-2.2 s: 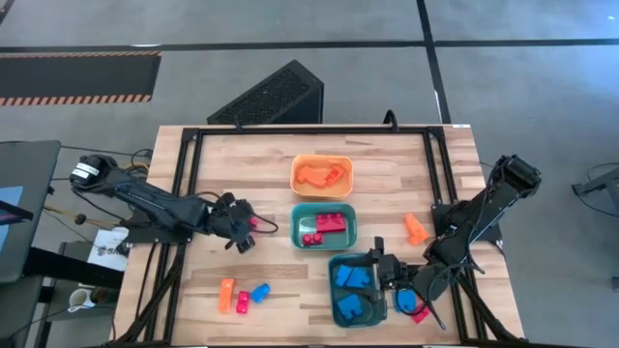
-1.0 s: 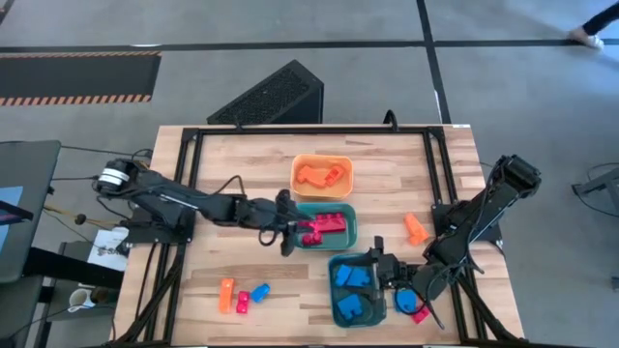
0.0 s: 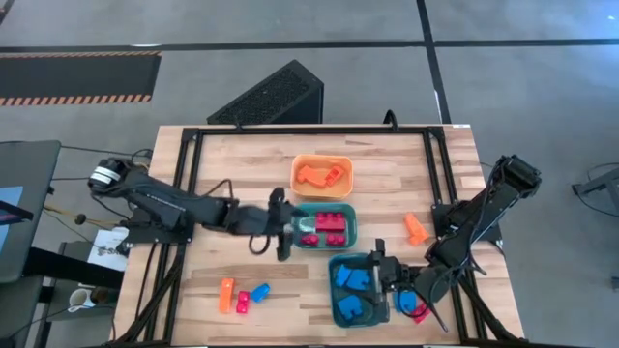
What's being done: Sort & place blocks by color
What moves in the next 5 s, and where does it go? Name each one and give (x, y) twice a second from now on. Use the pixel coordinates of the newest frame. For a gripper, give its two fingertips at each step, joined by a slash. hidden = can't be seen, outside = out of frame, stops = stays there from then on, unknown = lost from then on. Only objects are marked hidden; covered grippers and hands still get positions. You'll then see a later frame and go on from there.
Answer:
robot's left gripper: (309, 216)/(311, 231) (292, 237)/(293, 252) stops

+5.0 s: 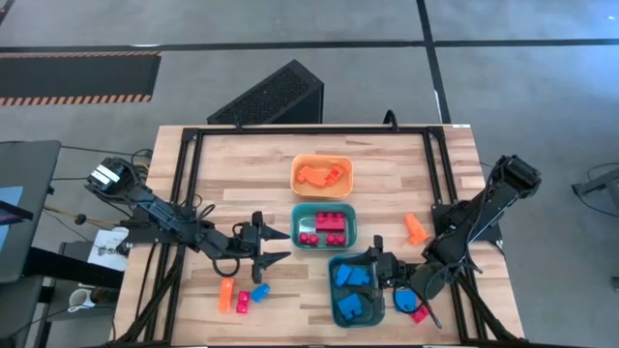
orange studded block: (416, 229) (416, 229) (416, 229) (416, 229) (416, 230) (417, 230) (402, 214) (379, 195) (335, 180) (327, 185) (320, 189)
robot's right gripper: (342, 285)/(343, 262) (357, 260)/(360, 240) (387, 231)/(399, 218) (405, 225)/(420, 217) (404, 222)/(421, 217) (407, 227)/(423, 221) (405, 225)/(412, 222) (362, 178)/(368, 175) (330, 165)/(335, 162) (328, 170)/(340, 160) (345, 243)/(348, 222)

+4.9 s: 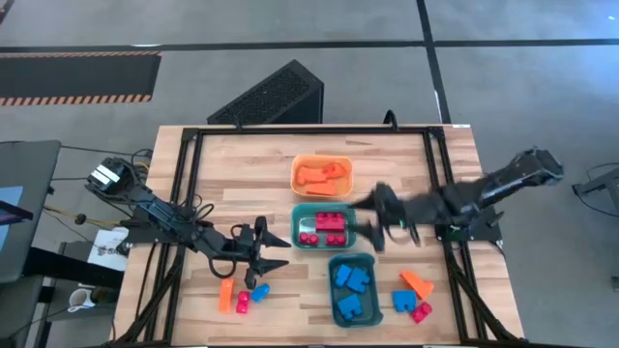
long orange block: (226, 295) (226, 295) (226, 295) (226, 295) (225, 294) (222, 292) (215, 290) (213, 287) (214, 285) (214, 285) (221, 278)
robot's left gripper: (291, 246)/(289, 261) (281, 266)/(281, 278) (241, 279)/(244, 290) (222, 276)/(228, 284) (224, 281)/(229, 288) (222, 280)/(232, 295) (215, 276)/(228, 290) (213, 276)/(226, 289) (204, 277)/(218, 288) (209, 281)/(223, 292) (224, 280)/(229, 285)
robot's right gripper: (343, 226)/(347, 206) (346, 296)/(345, 267) stops

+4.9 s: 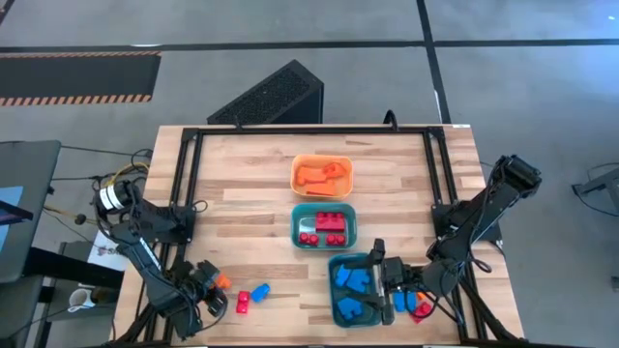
long orange block: (215, 284) (245, 251) (299, 201) (313, 173) (323, 177) (334, 179) stops
robot's left gripper: (216, 282)/(222, 288) (250, 247)/(254, 254) (301, 200)/(304, 207) (317, 173)/(320, 179) (315, 161)/(322, 175) (307, 209)/(309, 224) (284, 237)/(284, 251) (271, 240)/(269, 252) stops
robot's right gripper: (346, 295)/(344, 267) (345, 293)/(344, 266) (345, 293)/(344, 265) (345, 293)/(344, 265) (345, 294)/(344, 266) (349, 282)/(352, 259) (340, 283)/(343, 261) (366, 282)/(371, 259) (414, 329)/(415, 306) (434, 325)/(434, 303) (433, 319)/(433, 297)

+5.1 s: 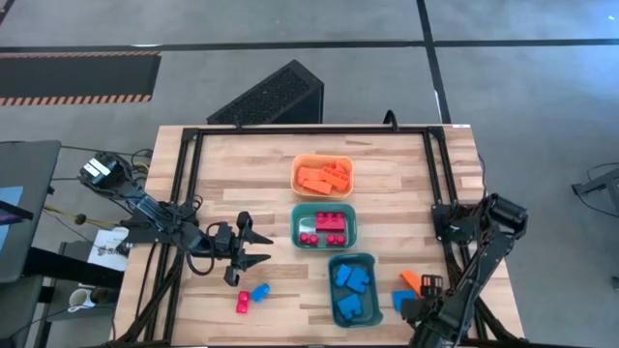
small pink block: hidden hidden hidden hidden hidden hidden hidden (335, 258) (336, 234) (341, 238) (342, 238)
robot's right gripper: (430, 318)/(430, 296) (421, 322)/(422, 300) (432, 320)/(430, 298) (438, 318)/(433, 296) (435, 318)/(429, 297) (432, 308)/(431, 300) (375, 286)/(375, 278) (328, 256)/(329, 247) (327, 237)/(330, 219) (367, 274)/(369, 253) (402, 300)/(405, 279)

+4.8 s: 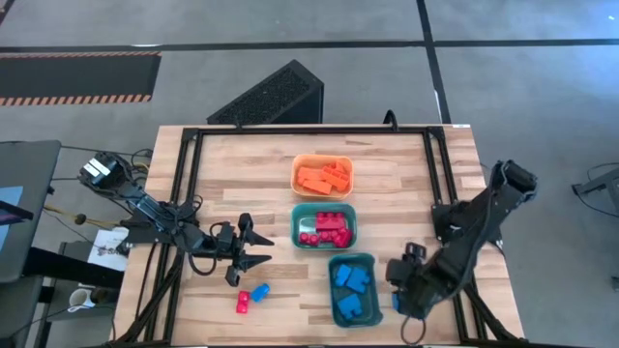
square blue block: (404, 301) (404, 301) hidden hidden hidden (367, 293) (359, 295) (352, 295) (345, 296) stops
robot's right gripper: (395, 290)/(398, 270) (410, 307)/(413, 286) (405, 311)/(407, 286) (396, 310)/(400, 287) (395, 304)/(399, 286) (359, 305)/(361, 285) (353, 307)/(355, 284) (363, 302)/(368, 281) (401, 285)/(409, 266) (417, 284)/(426, 266) (415, 288)/(422, 272)

